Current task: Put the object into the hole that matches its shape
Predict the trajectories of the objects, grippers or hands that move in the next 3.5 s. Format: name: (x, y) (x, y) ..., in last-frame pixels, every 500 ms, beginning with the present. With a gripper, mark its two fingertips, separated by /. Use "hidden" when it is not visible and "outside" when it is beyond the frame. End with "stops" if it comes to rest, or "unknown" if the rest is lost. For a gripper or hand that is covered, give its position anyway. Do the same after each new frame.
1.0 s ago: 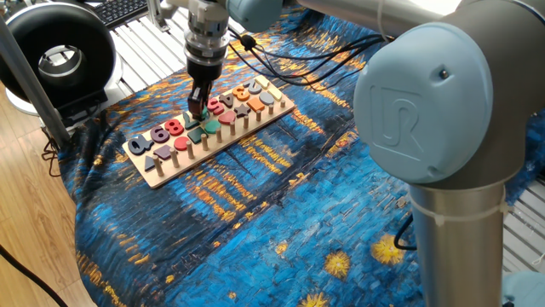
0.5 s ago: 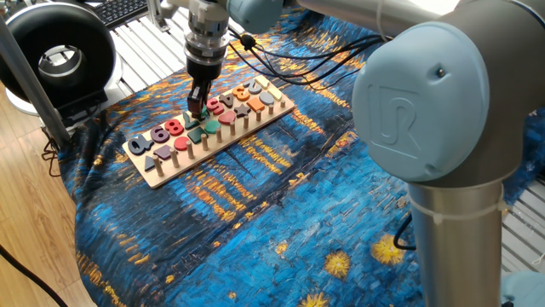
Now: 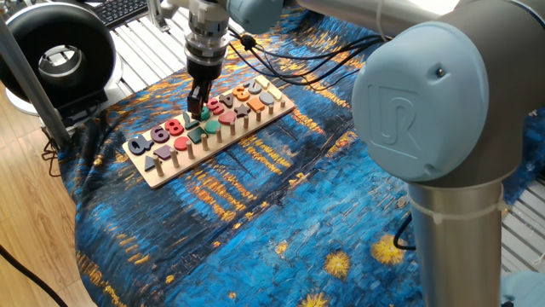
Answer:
gripper: (195, 118)/(202, 103) (197, 118)/(204, 104) (211, 106)/(212, 105) (230, 96)/(230, 95) (243, 95)/(243, 94) (241, 92)/(242, 92) (265, 89)/(265, 89) (270, 94)/(271, 94)

